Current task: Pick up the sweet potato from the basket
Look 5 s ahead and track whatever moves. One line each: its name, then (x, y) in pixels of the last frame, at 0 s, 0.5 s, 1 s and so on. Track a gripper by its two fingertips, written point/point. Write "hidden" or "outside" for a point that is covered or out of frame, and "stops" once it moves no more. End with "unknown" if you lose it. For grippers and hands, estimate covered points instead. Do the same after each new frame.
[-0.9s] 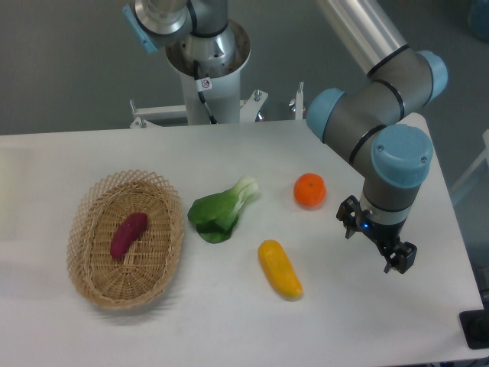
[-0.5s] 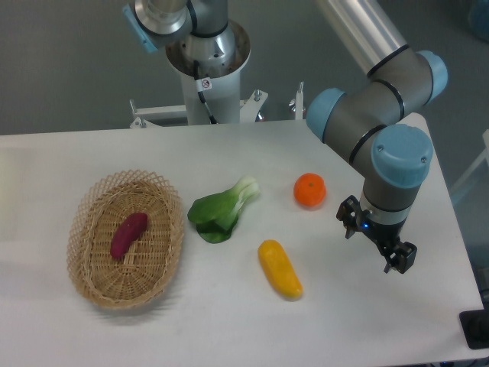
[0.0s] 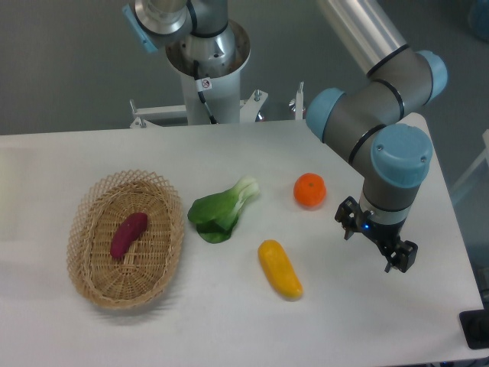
purple sweet potato: (128, 235) (128, 235) (128, 235) (128, 235) (128, 235) (128, 235) (128, 235) (128, 235) (127, 239) (124, 246) (144, 259)
gripper: (388, 268)/(351, 237) (384, 268)/(343, 241) (340, 277)/(302, 250) (263, 270)/(230, 240) (193, 254)/(166, 223) (162, 242)/(134, 214) (156, 234)/(127, 210) (153, 239)/(122, 220) (143, 236)/(132, 229) (136, 242)/(126, 236) (151, 251)/(140, 245)

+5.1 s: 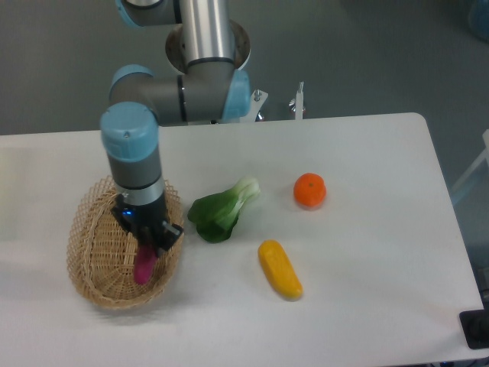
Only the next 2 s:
purple sweet potato: (147, 261) (212, 264) (282, 261) (340, 257) (363, 261)
gripper: (156, 252)/(145, 247) (211, 257)/(199, 252) (296, 252)/(284, 246) (350, 250)/(337, 243) (377, 256)/(365, 247)

